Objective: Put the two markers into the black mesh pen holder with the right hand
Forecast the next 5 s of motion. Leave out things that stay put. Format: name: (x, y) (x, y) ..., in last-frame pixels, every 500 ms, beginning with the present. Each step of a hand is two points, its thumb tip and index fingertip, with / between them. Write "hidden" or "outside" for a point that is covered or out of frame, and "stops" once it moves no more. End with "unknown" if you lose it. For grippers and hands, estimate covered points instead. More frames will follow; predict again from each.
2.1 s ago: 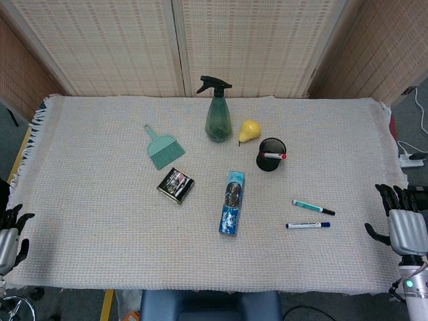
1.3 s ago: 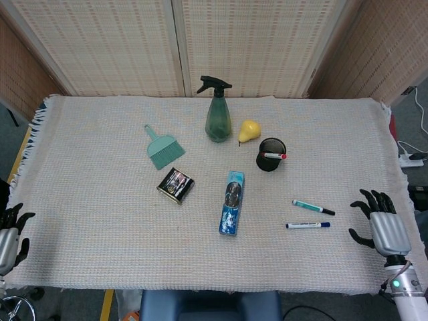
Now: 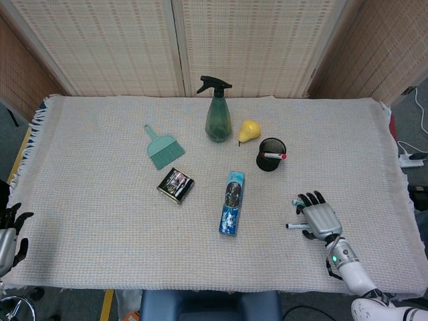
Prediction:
white marker with blue cap: (308, 225) (308, 225) (308, 225) (308, 225) (307, 222) (298, 211) (294, 159) (284, 135) (278, 146) (271, 148) (270, 148)
right robot hand: (303, 231)/(298, 213) (290, 231)/(286, 217) (291, 227)/(291, 219) (290, 227)/(291, 221) (289, 223)/(290, 217) (282, 211)/(284, 205) (292, 162)/(296, 156) (282, 126)/(287, 120) (275, 138)/(279, 132) (275, 147)/(271, 118) (287, 172)/(280, 146)

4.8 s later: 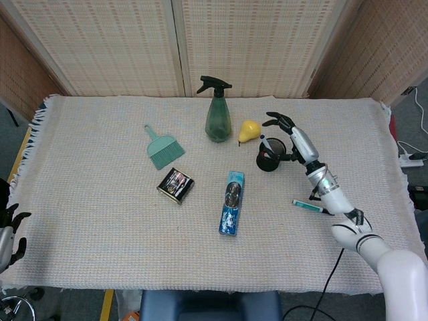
teal marker with black cap: (314, 207) (314, 207) (314, 207) (314, 207) (314, 207) (315, 208) (316, 208) (315, 207) (309, 204) (294, 189) (277, 158)
left robot hand: (23, 238)/(31, 214) (29, 238)/(38, 214) (33, 239)/(41, 215) stops
right robot hand: (272, 156)/(262, 125) (310, 195)/(306, 179) (334, 220)/(334, 205) (312, 210)/(313, 196) (296, 205)/(298, 195) (293, 205)/(296, 198) (298, 207)/(300, 199) (302, 208)/(304, 200) (296, 202)/(298, 195) (283, 186)/(286, 179) (272, 156)/(276, 147)

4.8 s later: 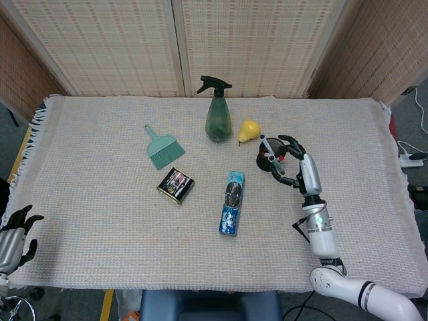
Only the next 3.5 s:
teal marker with black cap: (278, 167) (276, 145) (280, 144) (276, 148) stops
right robot hand: (272, 165)/(276, 156) (273, 142)/(275, 133) (278, 141)/(281, 133) (274, 145)/(278, 136) (275, 154)/(276, 125) (317, 180)/(318, 153) (370, 209)/(370, 192) (396, 217)/(399, 200)

